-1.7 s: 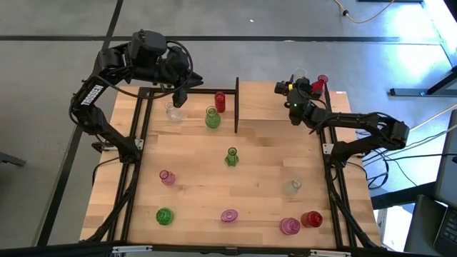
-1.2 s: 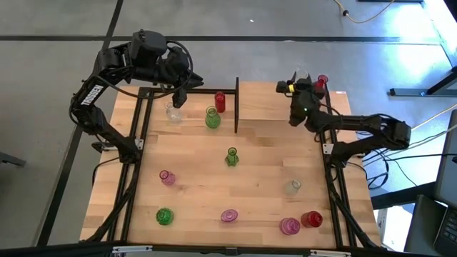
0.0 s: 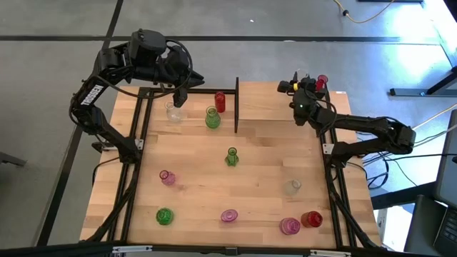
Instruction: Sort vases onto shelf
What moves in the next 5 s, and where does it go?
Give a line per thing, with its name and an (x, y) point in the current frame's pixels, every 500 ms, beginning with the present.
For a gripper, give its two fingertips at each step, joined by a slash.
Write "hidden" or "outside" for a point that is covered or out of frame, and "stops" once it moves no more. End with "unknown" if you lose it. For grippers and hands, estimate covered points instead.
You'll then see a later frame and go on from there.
robot's left gripper: (204, 79)/(204, 82) (204, 79)/(204, 82) (204, 79)/(204, 82) (204, 79)/(204, 82) (204, 79)/(204, 82) (203, 81)/(203, 84) (208, 117)/(208, 120) (228, 137)/(228, 140) (225, 142)/(226, 145) (227, 144)/(227, 146) (230, 142)/(230, 144)
robot's right gripper: (297, 74)/(305, 76) (297, 73)/(306, 74) (296, 73)/(306, 74) (294, 74)/(307, 76) (292, 80)/(306, 82) (282, 111)/(296, 108) (312, 122)/(320, 112) (321, 138)/(326, 124) (320, 166)/(321, 152) (315, 150)/(318, 140) (311, 103)/(321, 97)

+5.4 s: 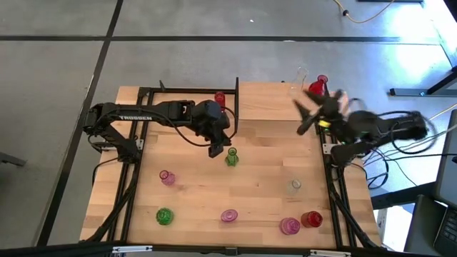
small clear glass vase: (292, 187) (292, 187) (292, 187) (292, 187) (292, 187) (292, 187) (292, 183) (292, 162) (294, 135) (296, 107) (295, 96)
robot's left gripper: (231, 142)/(231, 144) (233, 141)/(233, 143) (233, 137)/(234, 139) (235, 134)/(235, 136) (235, 133)/(235, 136) (235, 134)/(236, 136) (235, 135)/(236, 137) (235, 135)/(236, 137) (237, 136)/(238, 139) (238, 139)/(238, 142) (237, 140)/(238, 142)
robot's right gripper: (292, 101)/(300, 93) (293, 130)/(295, 122) (314, 157)/(314, 150) (302, 172)/(304, 165) (298, 183)/(301, 175) (295, 183)/(298, 178) (299, 184)/(299, 184) (298, 164)/(299, 163) (300, 112)/(300, 112) (302, 92)/(302, 92) (299, 92)/(299, 92)

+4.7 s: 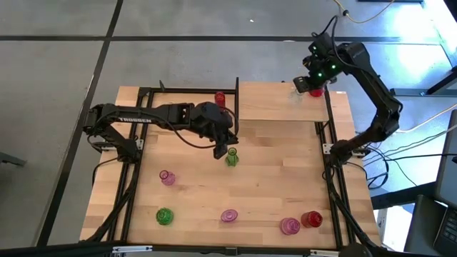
robot's left gripper: (237, 140)/(238, 142) (237, 140)/(238, 142) (238, 140)/(238, 142) (238, 140)/(238, 142) (237, 142)/(238, 144) (237, 142)/(238, 145) (238, 141)/(238, 143) (239, 133)/(239, 136) (239, 126)/(239, 128) stops
robot's right gripper: (301, 92)/(301, 92) (301, 91)/(301, 91) (305, 95)/(305, 95) (306, 97)/(306, 97) (306, 96)/(308, 96) (307, 94)/(311, 94) (317, 93)/(320, 93) (308, 109)/(308, 109) (305, 114)/(305, 114) (305, 111)/(305, 111) (302, 111)/(302, 111)

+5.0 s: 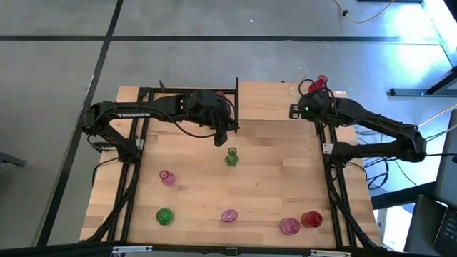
robot's left gripper: (238, 125)/(239, 127) (238, 126)/(239, 128) (239, 127)/(239, 130) (239, 128)/(239, 130) (239, 129)/(239, 132) (239, 129)/(239, 132) (238, 136)/(239, 139) (234, 145)/(234, 147) (227, 146)/(227, 149) (225, 142)/(226, 149) (229, 146)/(231, 151)
robot's right gripper: (302, 111)/(302, 111) (302, 112)/(302, 112) (305, 109)/(305, 109) (304, 106)/(304, 106) (303, 105)/(303, 105) (322, 98)/(322, 98) (307, 129)/(307, 129) (298, 154)/(299, 148) (286, 150)/(290, 141) (271, 163)/(274, 155) (271, 163)/(274, 155)

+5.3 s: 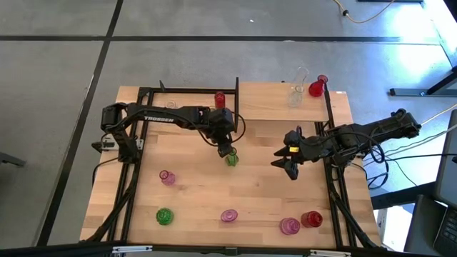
green faceted glass vase: (232, 158) (237, 145) (244, 123) (246, 103) (249, 105) (251, 112) (252, 119) (252, 122) (251, 120) (252, 111) (253, 97)
robot's left gripper: (230, 144)/(232, 149) (231, 150)/(232, 151) (240, 115)/(240, 115) (238, 91)/(238, 91) (244, 95)/(244, 95) (245, 102)/(245, 102) (247, 110)/(247, 111) (248, 112)/(248, 112) (250, 103)/(251, 105) (238, 65)/(239, 68) (217, 56)/(219, 60)
robot's right gripper: (272, 163)/(274, 156) (273, 165)/(276, 157) (275, 165)/(277, 157) (277, 156)/(280, 149) (270, 130)/(275, 123) (255, 118)/(261, 107) (246, 120)/(251, 108) (246, 118)/(247, 115) (246, 114)/(248, 112) (251, 105)/(252, 103) (250, 89)/(252, 88)

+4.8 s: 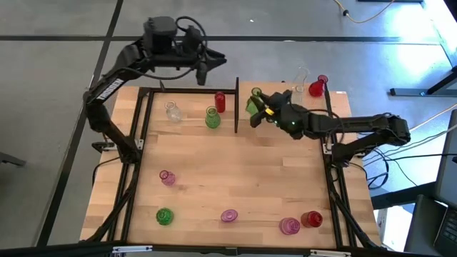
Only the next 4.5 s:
green faceted glass vase: (254, 102) (251, 90) (248, 81) stops
robot's left gripper: (224, 57)/(226, 60) (209, 60)/(211, 64) (207, 63)/(208, 67) (206, 67)/(207, 70) (207, 69)/(207, 73) (206, 69)/(207, 72) (206, 69)/(207, 72) (207, 70)/(208, 73) (208, 73)/(209, 77) (209, 75)/(210, 79)
robot's right gripper: (254, 95)/(256, 93) (252, 81)/(254, 80) (247, 73)/(250, 72) (250, 75)/(253, 75) (250, 74)/(253, 74) (249, 76)/(254, 76) (248, 76)/(255, 76) (248, 76)/(254, 75) (247, 76)/(254, 75) (246, 78)/(259, 77)

